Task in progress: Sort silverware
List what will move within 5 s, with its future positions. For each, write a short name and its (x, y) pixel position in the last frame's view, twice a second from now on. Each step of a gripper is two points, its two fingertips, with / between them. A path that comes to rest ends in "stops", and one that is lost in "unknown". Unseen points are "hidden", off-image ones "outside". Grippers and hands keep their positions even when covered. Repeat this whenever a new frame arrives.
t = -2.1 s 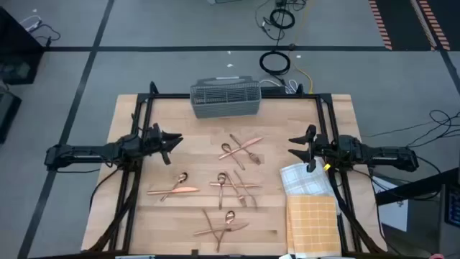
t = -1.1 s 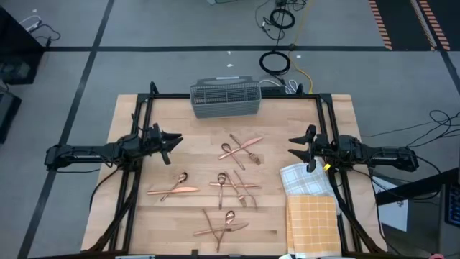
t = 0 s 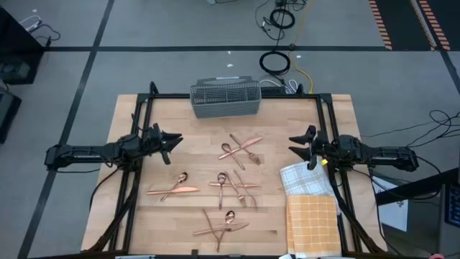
robot's left gripper: (182, 135)/(183, 139) (182, 135)/(183, 139) (182, 134)/(183, 138) (176, 124)/(177, 126) (169, 117)/(169, 119) (167, 118)/(166, 121) (180, 136)/(180, 140) (188, 183)/(187, 189) (189, 194)/(189, 204) (177, 191)/(179, 200) (178, 189)/(180, 198)
robot's right gripper: (289, 147)/(289, 139) (290, 145)/(289, 138) (290, 143)/(290, 137) (290, 143)/(290, 137) (290, 143)/(290, 137) (290, 143)/(289, 137) (289, 144)/(289, 139) (286, 148)/(286, 142) (283, 153)/(284, 144) stops

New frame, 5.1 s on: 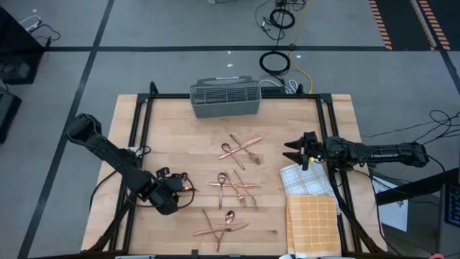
copper table knife: (173, 191) (173, 191) (173, 191) (173, 191) (176, 195) (177, 199) (186, 194) (201, 176) (206, 140) (199, 105) (194, 79)
robot's left gripper: (178, 188)/(180, 197) (181, 186)/(183, 195) (182, 186)/(184, 194) (182, 188)/(184, 197) (184, 194)/(184, 194) (186, 196)/(186, 196) (193, 193)/(193, 193) (209, 169)/(209, 169) (215, 136)/(215, 136) (208, 84)/(208, 84) (195, 64)/(195, 64)

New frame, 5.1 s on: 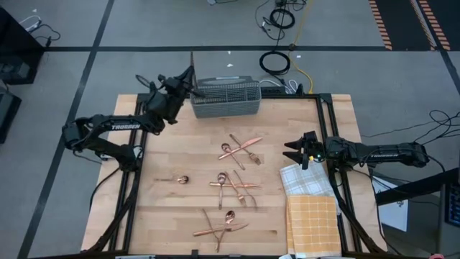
copper table knife: (193, 74) (198, 82) (202, 89) (203, 94) stops
robot's left gripper: (192, 66)/(192, 66) (197, 77)/(197, 77) (202, 84)/(202, 84) (202, 86)/(205, 87) (200, 84)/(205, 86) (187, 100)/(190, 104) (188, 114)/(190, 119) (191, 121)/(193, 127) stops
robot's right gripper: (283, 153)/(284, 145) (283, 153)/(284, 145) (283, 152)/(284, 145) (283, 153)/(284, 145) (283, 150)/(284, 143) (284, 133)/(288, 120) (261, 145)/(261, 131) (254, 148)/(249, 137) (249, 147)/(245, 136) (249, 146)/(247, 140) (248, 144)/(248, 143)

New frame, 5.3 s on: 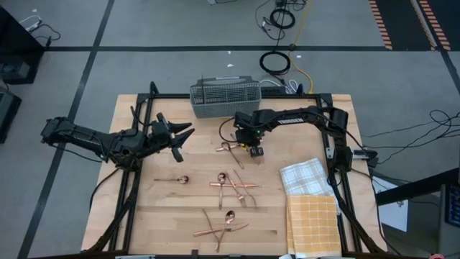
copper table knife: (240, 145) (241, 145) (238, 139) (243, 132) (247, 127) (240, 114) (227, 90) (223, 77) (211, 75) (206, 77) (204, 86)
copper spoon: (231, 154) (231, 153) (229, 150) (229, 147) stops
robot's left gripper: (192, 124)/(194, 129) (192, 124)/(194, 129) (192, 124)/(194, 129) (192, 124)/(195, 129) (192, 124)/(195, 129) (192, 123)/(194, 129) (188, 123)/(190, 129) (183, 122)/(185, 128) (182, 122)/(184, 127) (183, 123)/(185, 128) (185, 125)/(186, 130)
robot's right gripper: (247, 143)/(247, 142) (248, 143)/(248, 142) (247, 137)/(247, 136) (251, 130)/(251, 129) (258, 125)/(258, 124) (249, 111)/(249, 110) (236, 79)/(235, 78) (226, 71)/(225, 70) (211, 61)/(211, 61) (207, 68)/(206, 69) (205, 78)/(204, 79)

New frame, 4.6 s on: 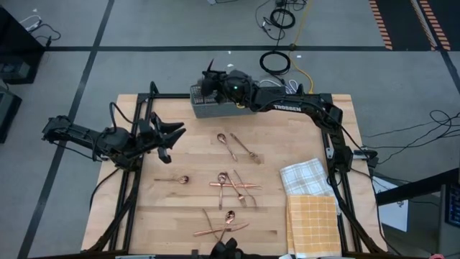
copper table knife: (206, 78) (204, 88) (203, 93) stops
robot's left gripper: (184, 123)/(185, 129) (185, 125)/(187, 131) (185, 126)/(187, 131) (183, 123)/(185, 128) (174, 116)/(175, 121) (174, 116)/(175, 121) (175, 118)/(175, 123) stops
robot's right gripper: (207, 71)/(206, 71) (204, 80)/(204, 80) (206, 81)/(200, 82) (205, 73)/(200, 71) (231, 125)/(232, 114) (239, 173)/(242, 163) (248, 192)/(251, 182) (250, 201)/(252, 191) (254, 199)/(255, 197) (261, 192)/(261, 192) (277, 129)/(277, 129)

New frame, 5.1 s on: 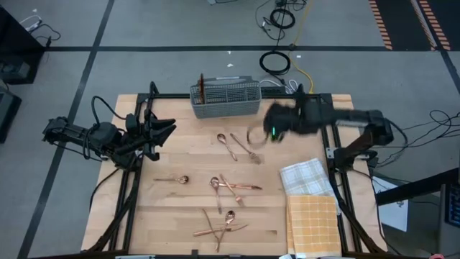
copper fork: hidden (272, 73) (266, 77) hidden hidden hidden hidden hidden hidden hidden (257, 93)
robot's left gripper: (175, 120)/(175, 125) (175, 120)/(175, 125) (177, 120)/(178, 126) (178, 121)/(179, 127) (178, 122)/(179, 127) (179, 123)/(180, 128) (179, 122)/(180, 128) (179, 122)/(180, 128) (179, 122)/(180, 127) (179, 122)/(180, 127) (181, 127)/(181, 132)
robot's right gripper: (281, 110)/(281, 110) (282, 66)/(282, 66) (276, 75)/(276, 75) (274, 74)/(274, 74) (272, 75)/(272, 75) (269, 77)/(269, 77) (266, 82)/(265, 82) (268, 83)/(263, 80) (269, 76)/(264, 72) (254, 114)/(256, 107) (246, 191)/(244, 184)

